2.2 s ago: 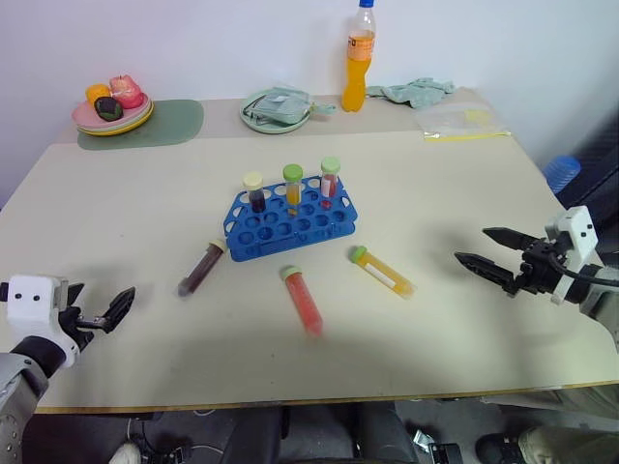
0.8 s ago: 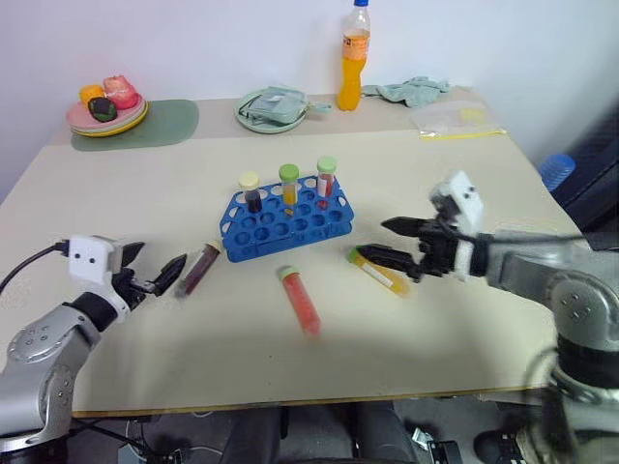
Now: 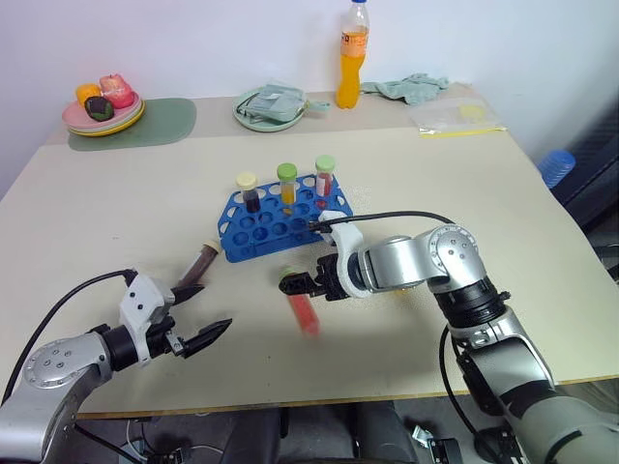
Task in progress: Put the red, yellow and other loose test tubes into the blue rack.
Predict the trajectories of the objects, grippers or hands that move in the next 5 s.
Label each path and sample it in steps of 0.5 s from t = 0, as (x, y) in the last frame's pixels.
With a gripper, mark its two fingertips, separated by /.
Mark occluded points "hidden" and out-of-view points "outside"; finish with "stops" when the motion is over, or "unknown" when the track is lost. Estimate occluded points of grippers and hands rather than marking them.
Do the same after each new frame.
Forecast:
red test tube with light green cap: (301, 302) (300, 301) (304, 277) (320, 187) (323, 187) (326, 187) (329, 188) (333, 196) (337, 203) stops
yellow test tube with green cap: (378, 271) (376, 270) (374, 269) (374, 268) (374, 269) (373, 269) (373, 270) (376, 270) (379, 270) (380, 269) (325, 216)
left gripper: (205, 286)/(232, 319) (205, 287)/(232, 320) (205, 288)/(232, 320) (202, 279)/(233, 307) (224, 269)/(256, 297) (247, 259)/(279, 287) (262, 254)/(295, 282) (270, 261)/(300, 293) (279, 269)/(306, 303) (284, 293)/(307, 333) (258, 278)/(286, 311)
right gripper: (279, 287)/(288, 277) (282, 293)/(293, 282) (291, 275)/(304, 263) (306, 181)/(328, 171) (310, 182)/(331, 174) (315, 184)/(335, 177) (320, 192)/(340, 185) (335, 229)/(357, 213) (350, 265)/(374, 242) (363, 269)/(380, 253) (315, 212)/(331, 201)

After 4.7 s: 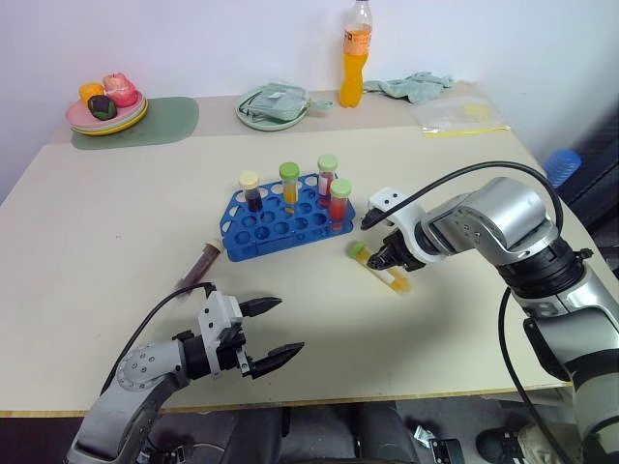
yellow test tube with green cap: (379, 268) (289, 181) (292, 191) (291, 196) (297, 211) (294, 215) (291, 214) (290, 214) (293, 214) (297, 214) (300, 215)
dark brown test tube with cream cap: (198, 269) (198, 269) (196, 270) (195, 270) (197, 269) (193, 270) (191, 271) (181, 273) (191, 251) (226, 227) (257, 208)
left gripper: (282, 301)/(305, 342) (242, 263)/(273, 290) (235, 245)/(269, 269) (238, 238)/(273, 262) (220, 230)/(256, 255) (188, 232)/(200, 239) (195, 254)/(203, 265) (184, 262)/(192, 272) (190, 242)/(201, 250) (220, 221)/(236, 227) (246, 204)/(266, 209)
right gripper: (368, 265)/(380, 253) (280, 176)/(299, 166) (284, 186)/(300, 178) (284, 193)/(301, 188) (270, 190)/(303, 168) (276, 202)/(309, 159) (280, 258)/(301, 205) (278, 268)/(298, 215) (285, 266)/(307, 217) (297, 263)/(322, 222) (306, 259)/(334, 225)

